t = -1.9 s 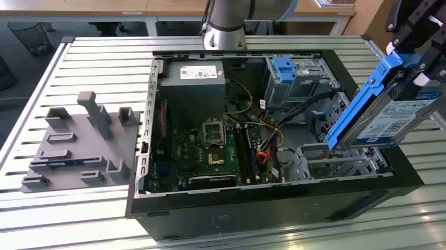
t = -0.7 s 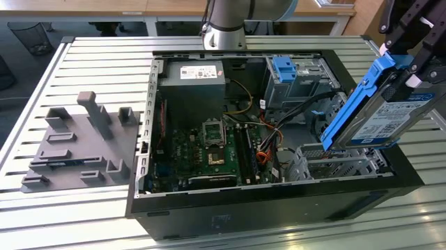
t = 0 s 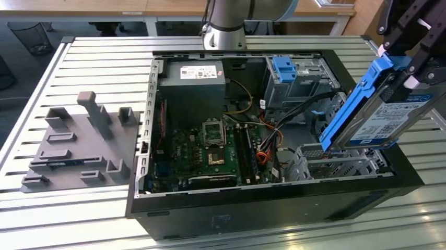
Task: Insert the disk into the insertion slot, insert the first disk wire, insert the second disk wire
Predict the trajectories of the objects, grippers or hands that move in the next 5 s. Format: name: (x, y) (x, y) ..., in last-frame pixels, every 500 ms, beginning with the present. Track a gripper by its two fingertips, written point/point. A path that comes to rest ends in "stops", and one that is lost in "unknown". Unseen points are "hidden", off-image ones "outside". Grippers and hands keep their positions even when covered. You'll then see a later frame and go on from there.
hard disk in blue caddy: (387, 107) (385, 108) (384, 108) (382, 109) (381, 110) (380, 110) (379, 111) (377, 112) stops
gripper: (375, 81)/(388, 97) (374, 81)/(387, 98) (372, 83)/(385, 99) (371, 83)/(383, 100) (370, 84)/(382, 100) (368, 85)/(380, 101) (367, 86)/(379, 102) (366, 87)/(378, 103) (365, 88)/(377, 104) stops

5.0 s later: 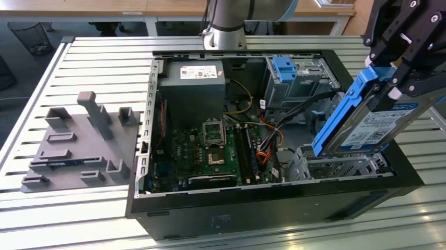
hard disk in blue caddy: (375, 114) (373, 115) (372, 116) (372, 117) (372, 117) (371, 118) (370, 118) (370, 118) stops
gripper: (363, 90)/(375, 106) (361, 92)/(372, 108) (360, 92)/(372, 108) (360, 93)/(371, 109) (359, 93)/(371, 110) (359, 94)/(370, 110) (358, 94)/(369, 111) (358, 95)/(369, 111) stops

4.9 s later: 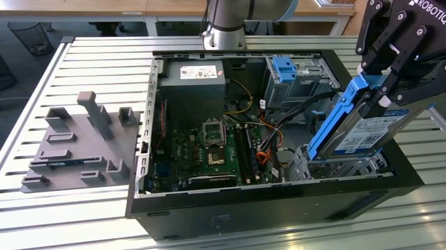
gripper: (356, 96)/(366, 113) (355, 97)/(365, 113) (354, 97)/(364, 114) (352, 98)/(363, 114) (352, 98)/(362, 114) (349, 97)/(359, 114) (349, 99)/(358, 115) (348, 99)/(358, 115) stops

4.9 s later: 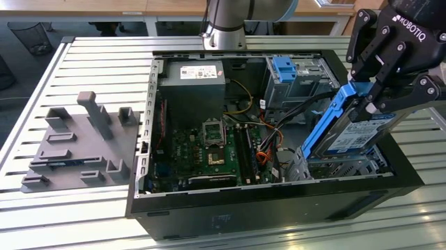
gripper: (346, 101)/(355, 117) (347, 100)/(356, 116) (347, 100)/(356, 115) (346, 101)/(355, 116) (346, 102)/(355, 118) (345, 104)/(353, 120) (343, 106)/(352, 122) (343, 107)/(351, 123) stops

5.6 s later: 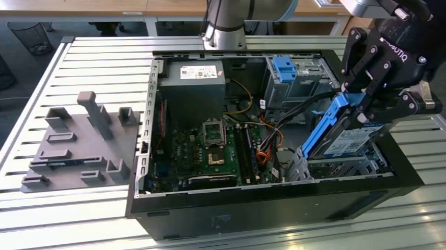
gripper: (341, 110)/(349, 125) (340, 111)/(349, 126) (340, 111)/(348, 127) (339, 112)/(348, 127) (339, 113)/(347, 128) (338, 114)/(346, 129) (338, 115)/(346, 130) (337, 116)/(345, 131) stops

